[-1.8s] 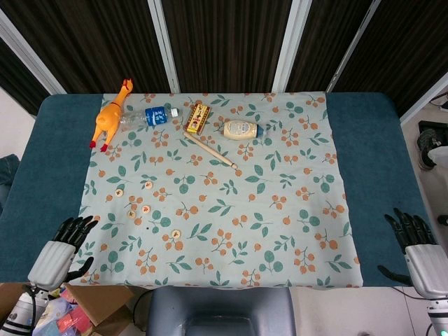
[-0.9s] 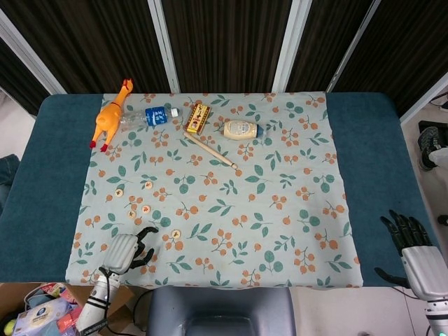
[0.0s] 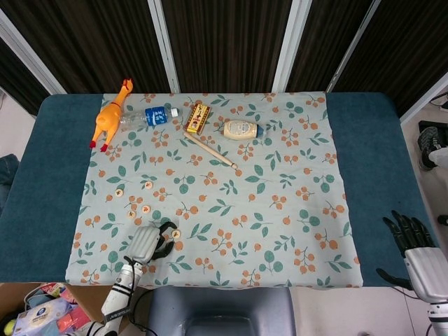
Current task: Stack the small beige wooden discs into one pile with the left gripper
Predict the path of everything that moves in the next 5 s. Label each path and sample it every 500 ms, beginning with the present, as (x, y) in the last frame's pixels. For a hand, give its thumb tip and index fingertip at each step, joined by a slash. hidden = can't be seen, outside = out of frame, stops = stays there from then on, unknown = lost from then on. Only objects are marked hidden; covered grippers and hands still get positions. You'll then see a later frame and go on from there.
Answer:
beige wooden disc: (176, 234) (176, 234) (176, 235) (165, 225) (152, 215) (145, 210) stops
left robot hand: (173, 242)/(176, 228) (174, 240)/(178, 230) (175, 240)/(179, 231) (164, 229)/(167, 220) (151, 220)/(153, 210) (144, 215)/(145, 205) (144, 213)/(146, 204) (142, 214)/(144, 200) (133, 220)/(134, 204) (132, 219)/(132, 208) (131, 218)/(133, 209)

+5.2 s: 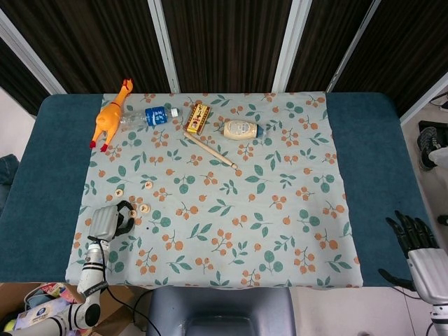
beige wooden disc: (132, 213) (133, 213) (135, 208) (141, 205) stops
left robot hand: (132, 218)/(133, 209) (132, 218)/(133, 209) (135, 213)/(135, 204) (140, 210)/(140, 201) (142, 211)/(142, 202) (142, 212)/(143, 202) (139, 206)/(140, 193) (126, 197)/(127, 184) (122, 197)/(123, 186) stops

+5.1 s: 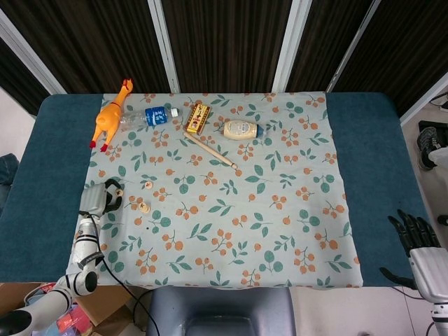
beige wooden disc: (119, 192) (119, 193) (123, 192) (138, 199) (140, 204) stops
left robot hand: (120, 197)/(120, 188) (119, 198)/(119, 189) (123, 197)/(123, 187) (138, 204)/(139, 193) (139, 209)/(141, 200) (140, 209)/(141, 200) (140, 209)/(142, 200) (141, 209)/(143, 199) (140, 203)/(142, 191) (142, 188)/(143, 176) (148, 183)/(150, 172)

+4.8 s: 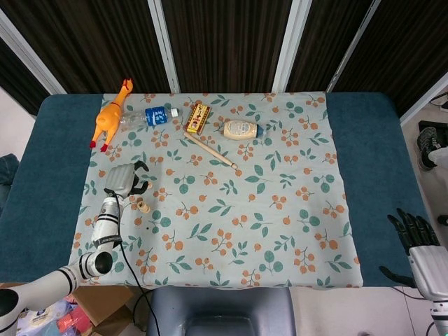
beige wooden disc: (148, 185) (148, 185) (148, 185) (148, 185) (148, 185) (148, 185) (150, 184) (154, 188) (144, 199) (140, 202) (140, 202)
left robot hand: (146, 182)/(148, 170) (151, 185)/(152, 174) (148, 186)/(149, 175) (150, 189)/(152, 178) (148, 189)/(150, 179) (148, 189)/(149, 181) (149, 188)/(150, 180) (153, 193)/(154, 183) (142, 204)/(144, 194) (139, 207)/(141, 198) (140, 207)/(142, 196)

